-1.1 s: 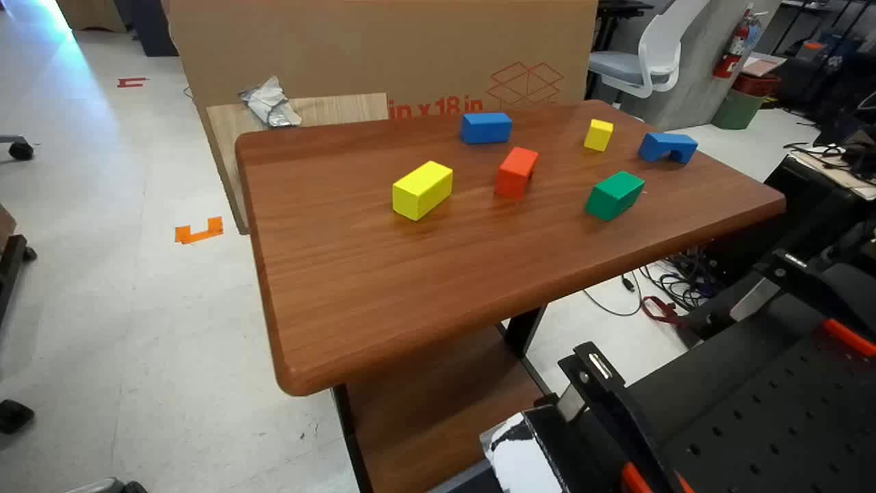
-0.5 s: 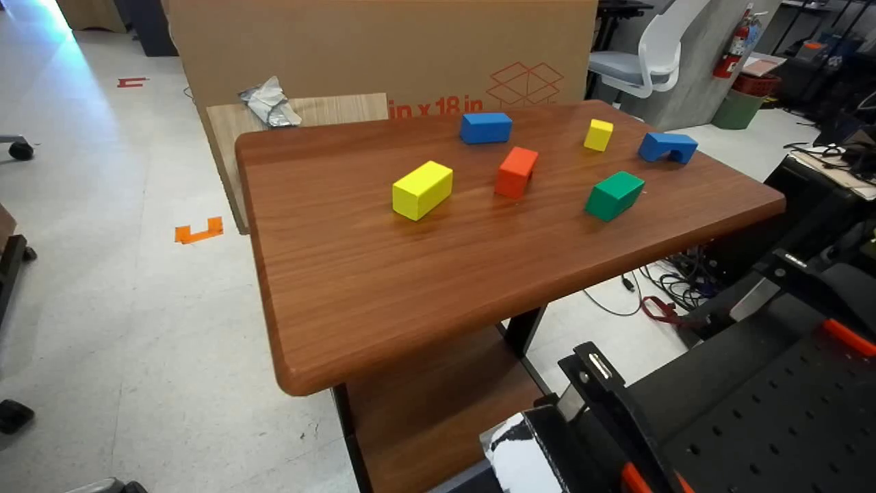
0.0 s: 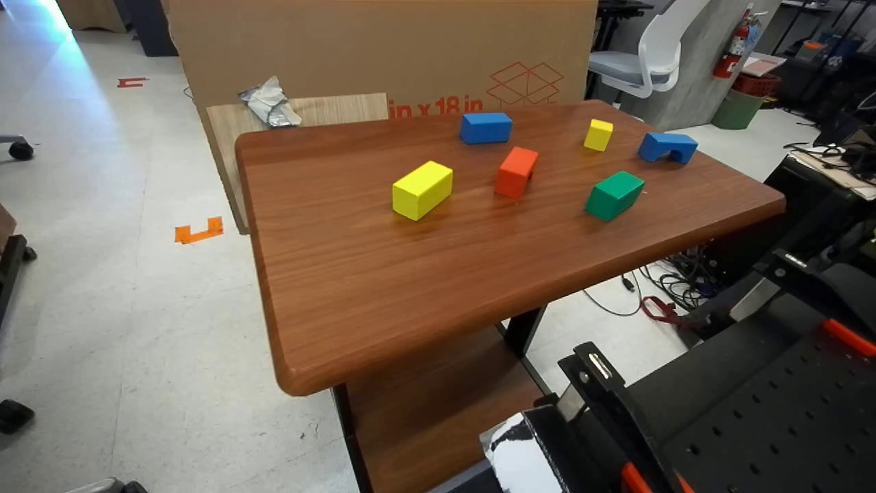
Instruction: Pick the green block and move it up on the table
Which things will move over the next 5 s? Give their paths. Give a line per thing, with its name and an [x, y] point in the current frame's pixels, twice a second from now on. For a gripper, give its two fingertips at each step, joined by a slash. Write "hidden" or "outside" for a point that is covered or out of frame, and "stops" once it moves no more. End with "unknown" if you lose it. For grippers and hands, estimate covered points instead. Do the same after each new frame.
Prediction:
green block: [615, 196] [615, 196] [615, 196] [615, 196] [615, 196] [615, 196] [613, 195] [618, 164] [641, 74] [660, 1] hidden
black robot gripper: outside outside [760, 32]/[790, 10] [677, 111]/[713, 81] [630, 165]/[666, 132] [610, 208]/[645, 172] [596, 217]/[630, 180] [600, 181]/[632, 151] [620, 84]/[659, 67] [637, 5]/[680, 0] outside

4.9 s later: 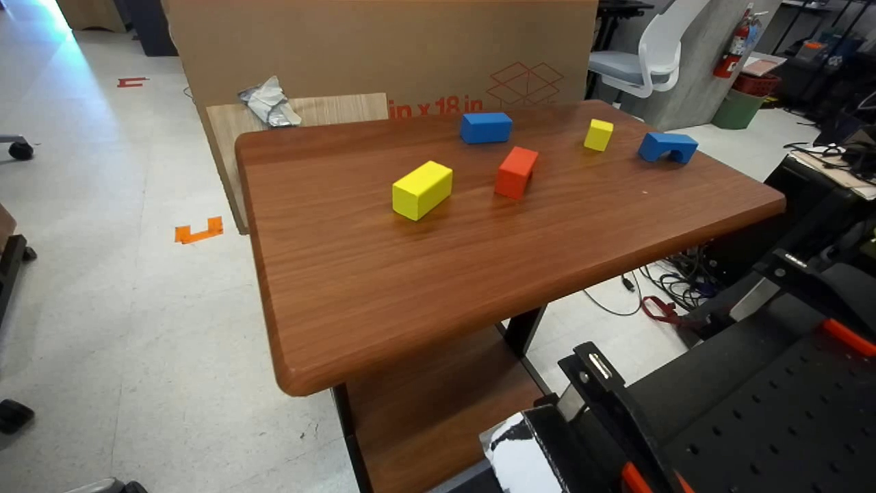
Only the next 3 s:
green block: hidden [626, 27] [587, 77] [573, 94] [563, 106] stops
black robot gripper: outside [601, 28]/[646, 18] [565, 79]/[604, 70] [551, 97]/[589, 88] [542, 107]/[581, 99] [552, 83]/[594, 78] [572, 38]/[619, 39]

